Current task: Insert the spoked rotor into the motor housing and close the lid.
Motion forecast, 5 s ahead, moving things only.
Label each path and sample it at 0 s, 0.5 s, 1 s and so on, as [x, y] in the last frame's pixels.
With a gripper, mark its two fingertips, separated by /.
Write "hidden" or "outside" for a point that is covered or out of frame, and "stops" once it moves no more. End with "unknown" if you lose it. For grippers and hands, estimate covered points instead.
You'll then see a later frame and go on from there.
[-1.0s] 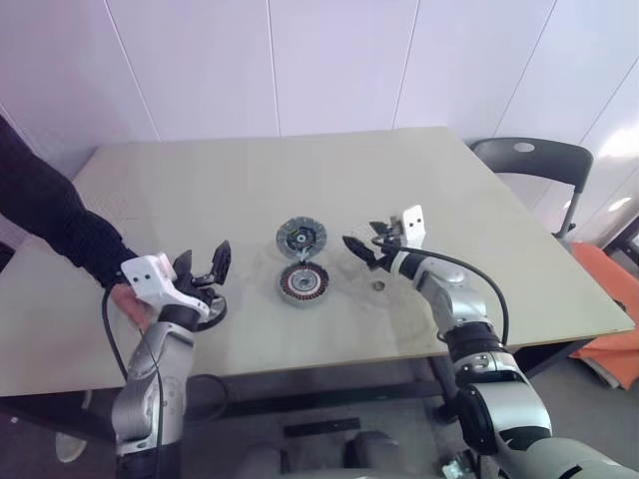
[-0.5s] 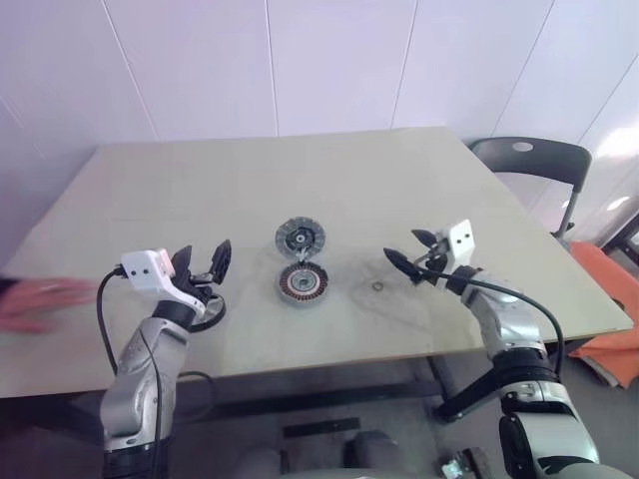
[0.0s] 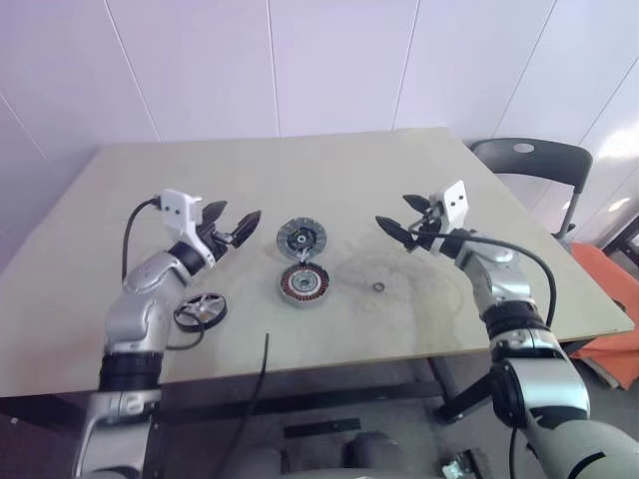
left gripper: [227, 202]/[261, 211] [235, 229]/[259, 249] [231, 249]/[244, 281] [220, 241]/[234, 272] [224, 251]/[238, 283] [232, 249]/[246, 280] [229, 250]/[245, 281] [226, 250]/[242, 280] [222, 250]/[240, 280] [219, 243]/[239, 272] [216, 229]/[239, 256]
right gripper: [402, 196]/[375, 217] [359, 209]/[347, 241] [347, 225]/[348, 261] [347, 220]/[348, 256] [356, 221]/[356, 256] [355, 225]/[355, 260] [359, 220]/[357, 255] [361, 220]/[358, 254] [363, 220]/[360, 253] [359, 211]/[354, 245] [351, 204]/[345, 237]

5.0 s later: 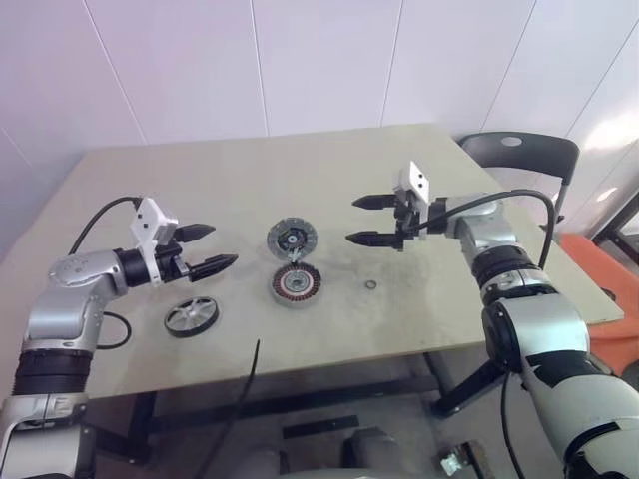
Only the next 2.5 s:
left gripper: [216, 229]/[239, 256] [212, 234]/[237, 261] [210, 239]/[235, 266] [212, 238]/[236, 265] [226, 254]/[249, 281] [234, 266]/[256, 292]
right gripper: [351, 204]/[345, 237] [346, 203]/[339, 236] [341, 205]/[335, 239] [347, 209]/[342, 243] [355, 220]/[350, 252] [353, 223]/[348, 256]

